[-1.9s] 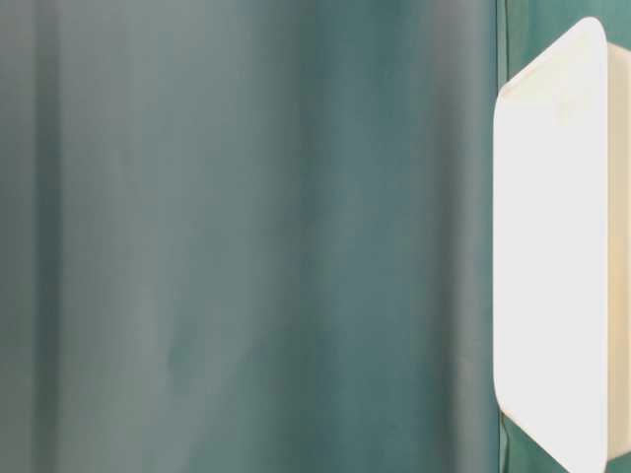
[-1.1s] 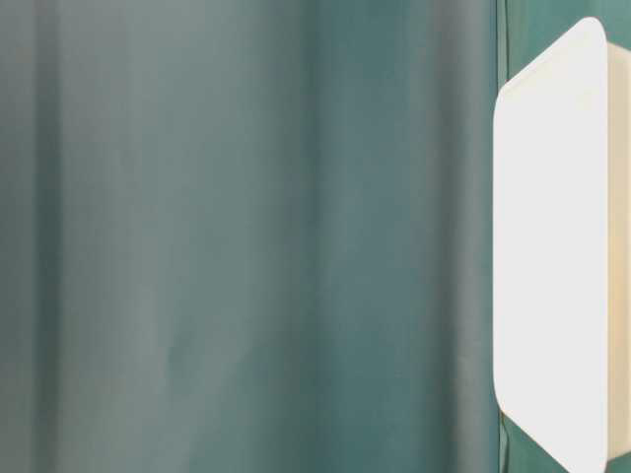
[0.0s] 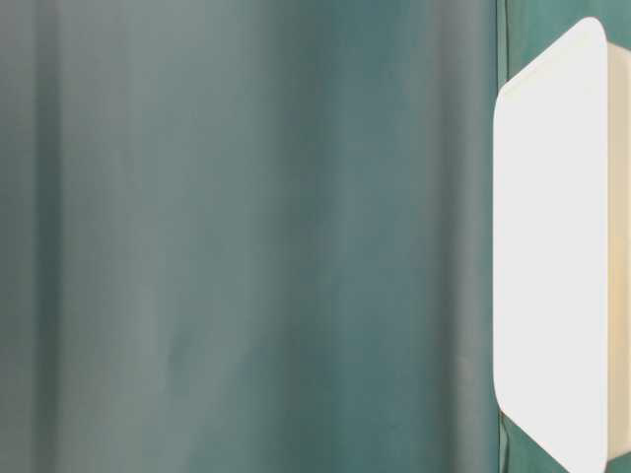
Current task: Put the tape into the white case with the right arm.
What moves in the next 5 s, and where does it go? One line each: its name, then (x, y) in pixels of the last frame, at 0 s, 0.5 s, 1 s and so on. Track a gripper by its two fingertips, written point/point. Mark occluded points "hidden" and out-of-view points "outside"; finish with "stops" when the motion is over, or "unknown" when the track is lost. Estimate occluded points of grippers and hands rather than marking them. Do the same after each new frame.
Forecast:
robot's right gripper: outside outside outside outside/(590, 93) outside outside outside outside outside outside outside

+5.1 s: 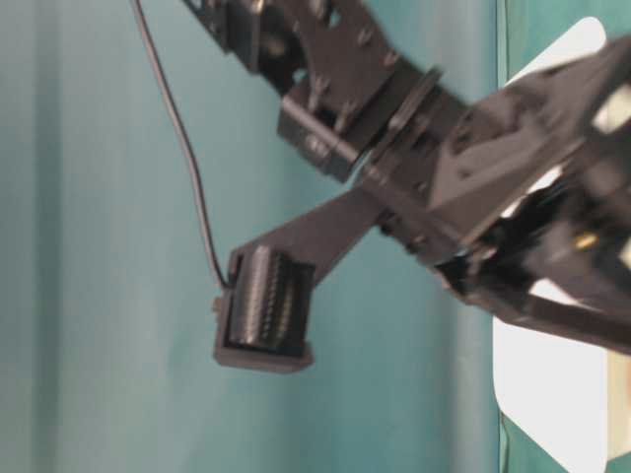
red tape roll: hidden (527, 307) (534, 276) (542, 191) (542, 166) (575, 157) (585, 156) stops
robot's right gripper: outside (568, 333)/(561, 329) (556, 302)/(549, 299) (557, 189)/(550, 188) (561, 168)/(555, 167) (594, 150)/(552, 147) (553, 65)/(517, 73) outside outside outside outside

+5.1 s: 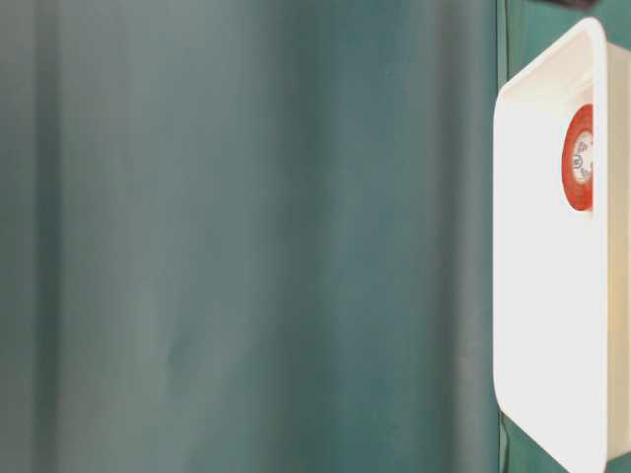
white tape roll: hidden hidden hidden hidden hidden (627, 148) (628, 246) (600, 293) (558, 275) (523, 270) (585, 278)
robot's right gripper: outside outside outside outside outside outside/(629, 65) outside (596, 288)/(589, 285) (517, 277)/(513, 273) (512, 273)/(508, 269) (527, 278)/(507, 255)

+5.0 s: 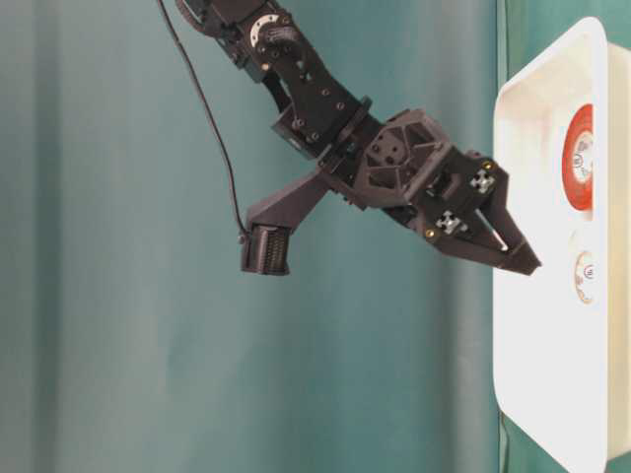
robot's right gripper: (528, 277)/(508, 254) (546, 183)/(524, 170) (512, 23)/(495, 30) outside outside outside/(573, 4) outside/(594, 207) outside/(619, 322) outside outside outside

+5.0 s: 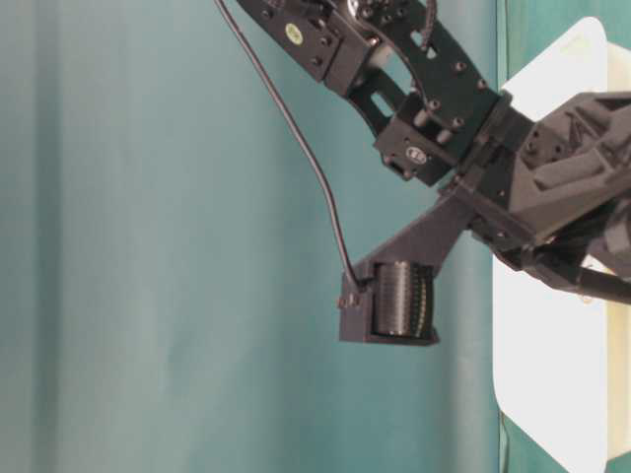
yellow tape roll: hidden (626, 332) (605, 361) (587, 415) (525, 381) (493, 347) (516, 346) (558, 355) (565, 357) stops
robot's right gripper: outside outside outside (621, 461)/(610, 454) (535, 404)/(529, 397) (493, 361)/(489, 355) (507, 367)/(498, 353) (509, 381)/(488, 346) (555, 409)/(521, 376) (622, 452)/(569, 419) (599, 358)/(559, 341)

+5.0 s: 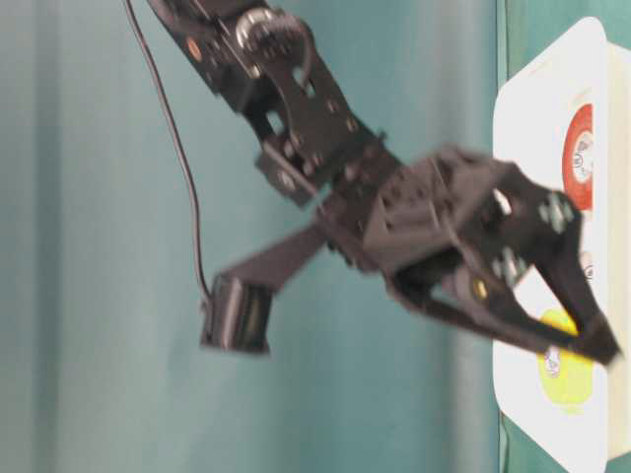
robot's right gripper: (602, 370)/(560, 351) (585, 141)/(551, 153) outside outside outside outside outside outside outside outside outside

